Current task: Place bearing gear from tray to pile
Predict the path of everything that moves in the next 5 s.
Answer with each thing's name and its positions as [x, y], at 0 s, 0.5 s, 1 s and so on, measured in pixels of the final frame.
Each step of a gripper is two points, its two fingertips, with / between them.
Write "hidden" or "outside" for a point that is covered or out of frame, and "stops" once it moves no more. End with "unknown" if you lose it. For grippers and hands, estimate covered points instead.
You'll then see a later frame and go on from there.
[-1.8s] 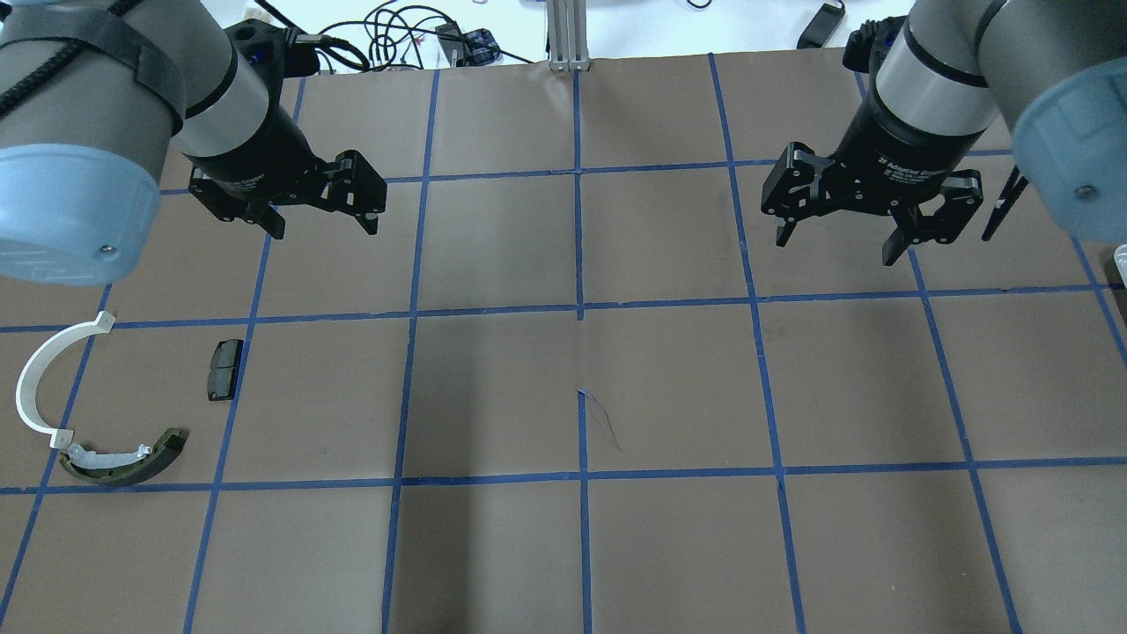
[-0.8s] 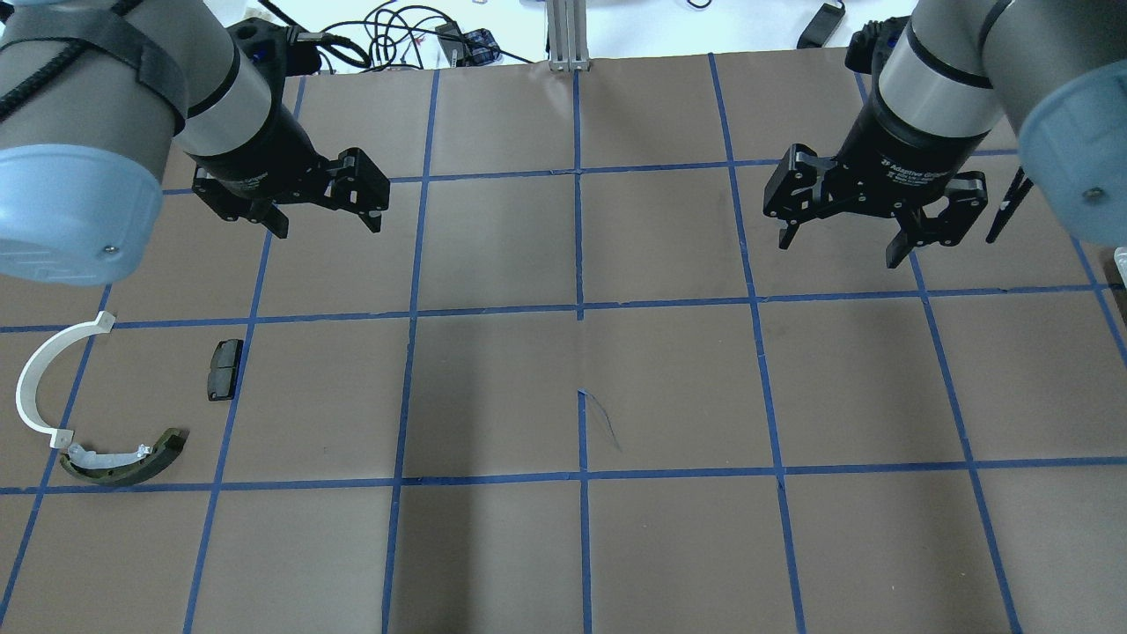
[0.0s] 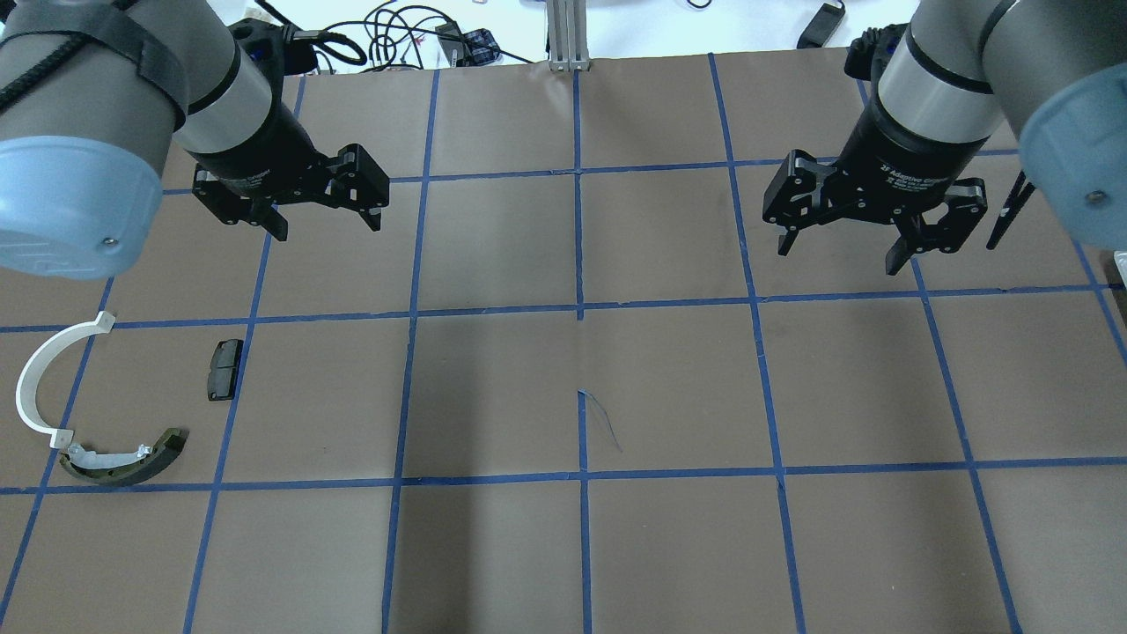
robot's right gripper: [786, 249]/[885, 267] [789, 251]/[889, 268] [793, 251]/[892, 268] [857, 248]/[958, 256] [994, 257]/[1094, 247] outside outside outside outside outside outside

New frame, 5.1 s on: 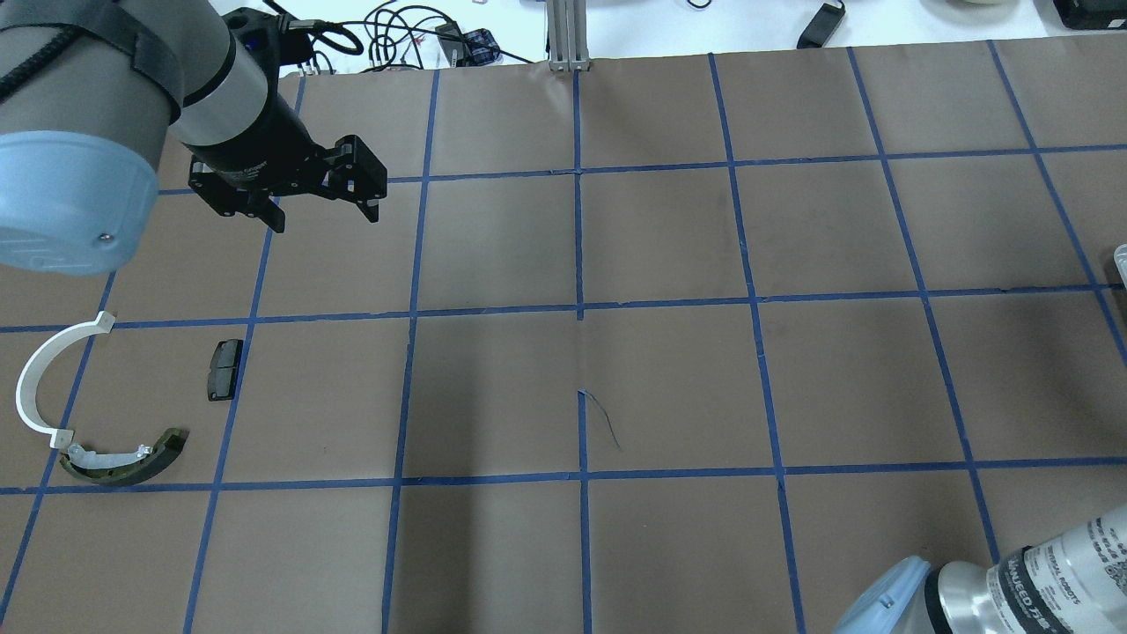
small black bearing gear: hidden hidden hidden hidden hidden [1042, 205] [827, 201] [700, 229] [621, 296] [575, 339] [574, 347]
robot's left gripper: [286, 223]/[372, 213] [286, 222]/[371, 213] [286, 223]/[372, 213] [286, 223]/[371, 213] [286, 222]/[371, 212] [286, 222]/[372, 212] [286, 222]/[372, 212] [286, 222]/[372, 212] [286, 222]/[372, 212] [286, 230]/[372, 222] [283, 240]/[368, 237]
robot's right gripper: outside outside outside outside outside [1044, 203]/[1049, 197] [809, 201]/[817, 198] [663, 248]/[672, 245] [593, 314]/[602, 311] [568, 346]/[576, 343] [555, 355]/[574, 346]

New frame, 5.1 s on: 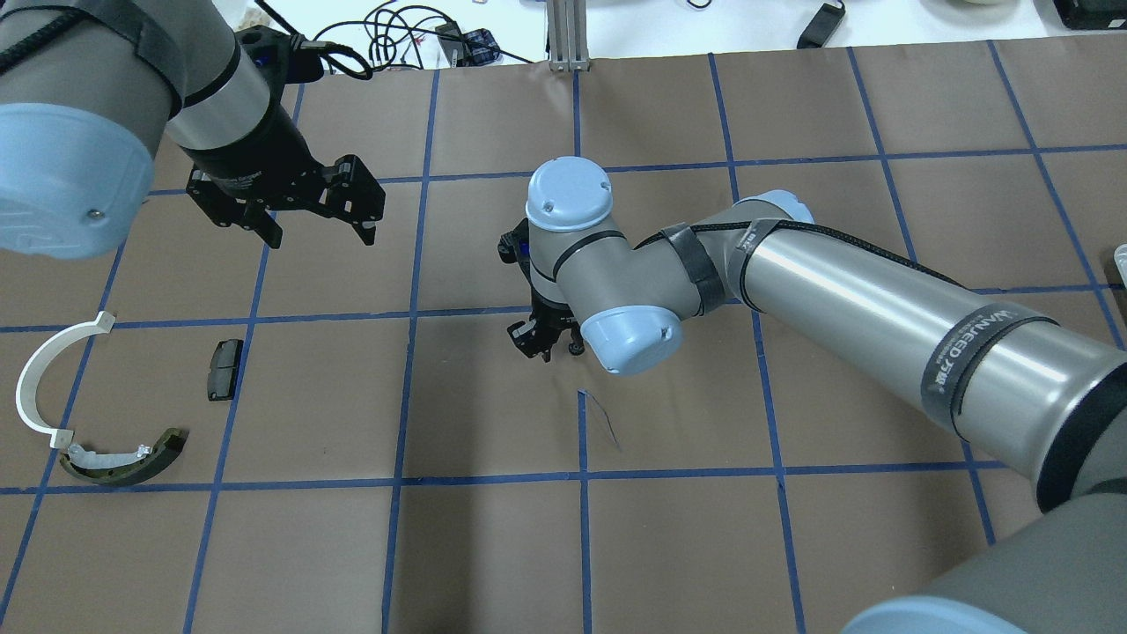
small black bearing gear: [576, 347] [576, 347] [576, 347] [576, 347] [576, 347] [576, 347] [576, 347] [576, 347] [576, 346] [561, 324] [456, 293]
robot's left gripper: [283, 240]/[368, 237] [292, 245]/[376, 241] [369, 253]/[449, 243] [488, 277]/[556, 264] [532, 296]/[595, 284] [539, 307]/[601, 295] [539, 340]/[600, 330] [543, 349]/[601, 337] [562, 348]/[583, 344] [555, 318]/[571, 315] [435, 286]/[451, 283]
robot's right gripper: [551, 355]/[577, 343] [565, 317]/[614, 299] [710, 248]/[779, 243] [889, 227]/[964, 234] [1082, 269]/outside outside outside outside outside outside outside

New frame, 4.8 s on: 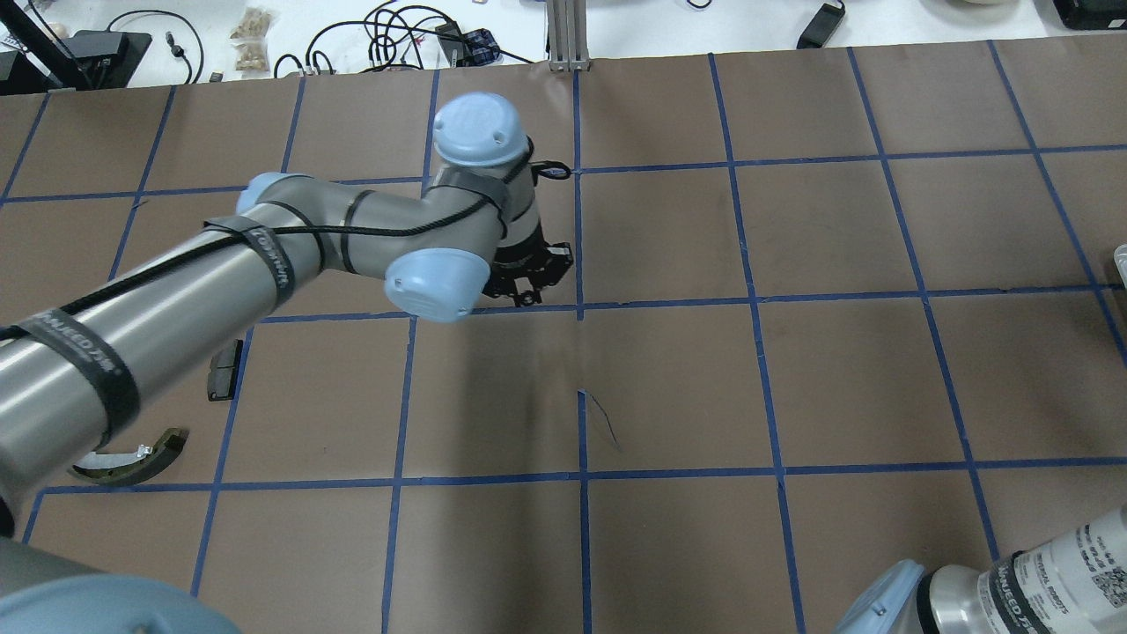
small black bearing gear: [527, 298] [341, 285] [226, 326] [147, 363] [150, 372] [151, 375] [151, 375] [151, 375] [151, 375] [151, 375] hidden
small black bearing gear: hidden hidden hidden [999, 253] [783, 246] [629, 267] [580, 319] [568, 342] [564, 349] [560, 357] [560, 358]
robot's left gripper: [495, 294]/[511, 291] [331, 283]/[348, 283] [184, 336]/[199, 337] [136, 362]/[153, 363] [125, 326]/[181, 329] [207, 215]/[280, 208] [287, 171]/[372, 165] [293, 166]/[381, 161] [294, 166]/[382, 160] [313, 178]/[398, 172] [452, 234]/[527, 226]
robot's right gripper: outside outside outside [999, 241]/[1017, 243] [772, 230]/[789, 235] [617, 266]/[633, 272] [569, 322]/[585, 329] [560, 350]/[575, 356] [547, 332]/[595, 352] [615, 272]/[677, 297] [756, 245]/[832, 266]

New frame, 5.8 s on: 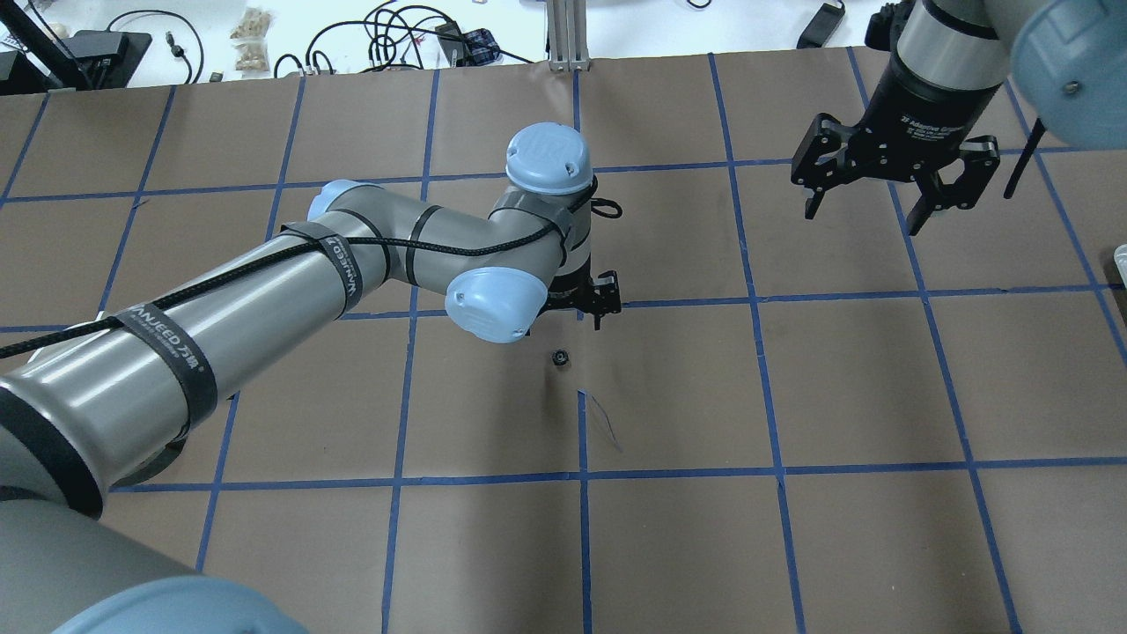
small black bearing gear: [560, 358] [560, 358] [560, 357] [559, 355] [513, 332] [367, 309] [220, 333] [173, 361] [177, 369] stops
robot's left gripper: [528, 325]/[592, 320] [526, 355]/[586, 351] [531, 361]/[578, 358] [549, 357]/[565, 356] [512, 333]/[529, 332] [363, 313]/[381, 311] [213, 336]/[229, 335] [160, 365]/[176, 365] [148, 364]/[177, 362] [149, 279]/[218, 275] [257, 176]/[339, 169]
robot's right gripper: [814, 214]/[908, 229] [765, 226]/[859, 235] [780, 217]/[877, 228] [786, 215]/[884, 226] [806, 211]/[904, 225] [814, 214]/[911, 229] [814, 216]/[912, 231] [815, 215]/[913, 230] [816, 214]/[915, 228] [818, 213]/[918, 228] [815, 226]/[914, 240]

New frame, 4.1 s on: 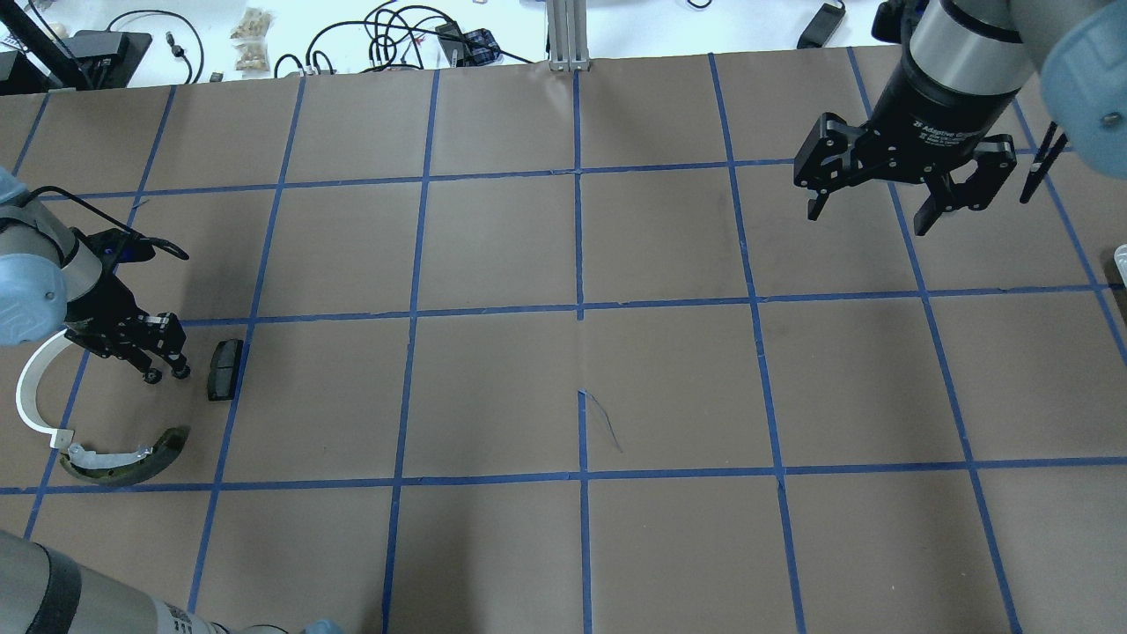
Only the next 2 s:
robot's left gripper: [138, 353]/[181, 351] [170, 247]/[242, 241] [275, 165]/[358, 160] [287, 158]/[375, 153] [278, 187]/[367, 181]

